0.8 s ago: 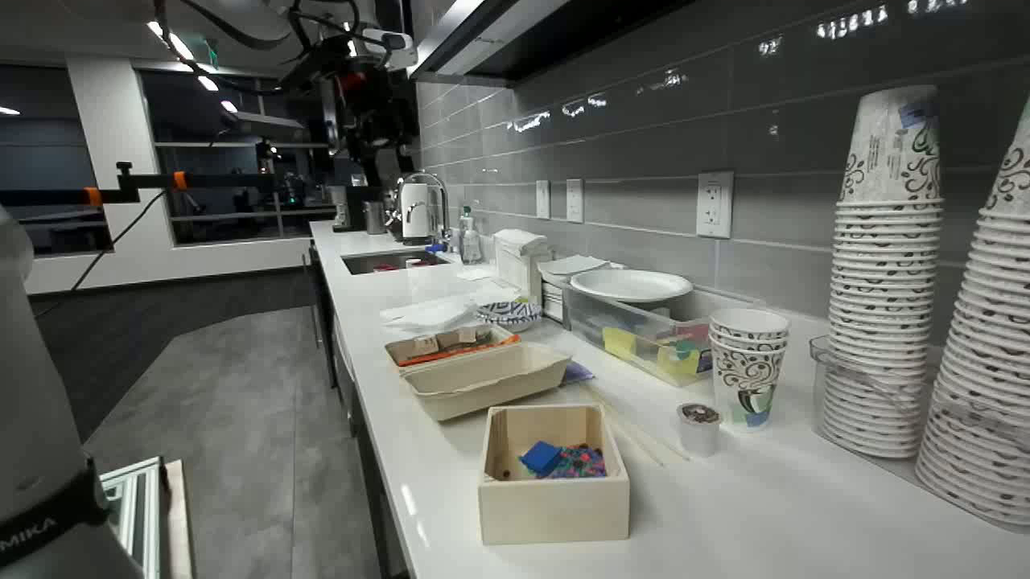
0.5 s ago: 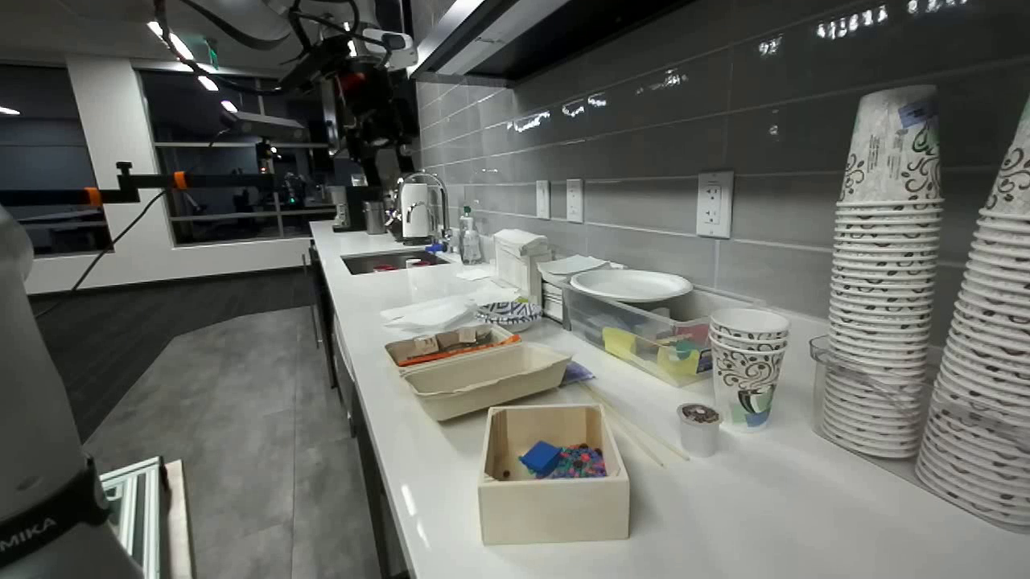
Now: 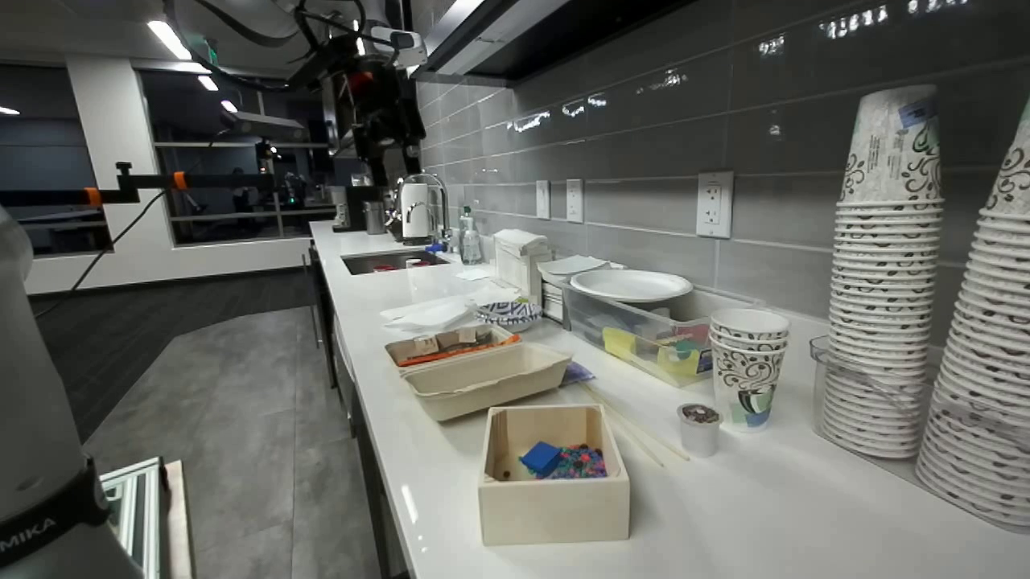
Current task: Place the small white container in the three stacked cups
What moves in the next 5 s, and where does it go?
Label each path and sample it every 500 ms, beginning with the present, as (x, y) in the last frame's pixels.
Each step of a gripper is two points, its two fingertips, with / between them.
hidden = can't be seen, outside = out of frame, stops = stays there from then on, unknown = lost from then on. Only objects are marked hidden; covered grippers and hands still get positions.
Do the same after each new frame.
gripper: (417, 174)/(386, 186) (497, 206)/(467, 204) (562, 273)/(531, 261) (593, 315)/(560, 299) (605, 317)/(571, 300) (677, 362)/(635, 336) (711, 416)/(674, 390) (727, 437)/(695, 415) (720, 402)/(714, 399) (696, 388)/(680, 378) (697, 399)/(659, 370)

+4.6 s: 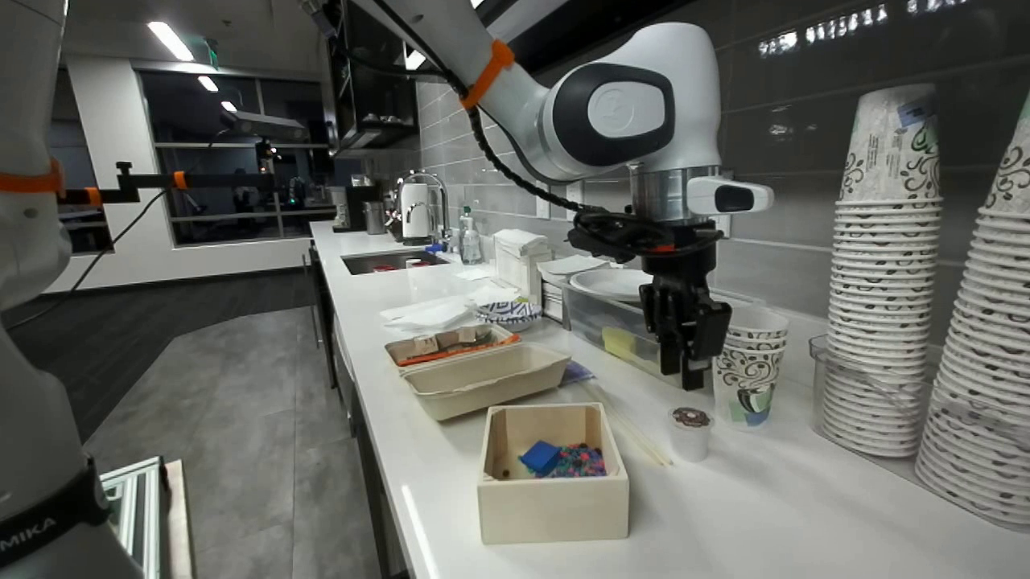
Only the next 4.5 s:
small white coffee pod: (689, 434) (688, 430) (688, 425) (688, 417) (693, 357) (698, 297) (719, 281) (736, 307) hidden hidden
gripper: (693, 389)/(672, 376) (703, 406)/(661, 373) (706, 444)/(668, 410) (700, 442)/(682, 426) (700, 382)/(685, 373) (696, 309)/(681, 305) (743, 294)/(727, 289) (764, 320)/(727, 307) (716, 294)/(670, 282) (660, 287)/(609, 278)

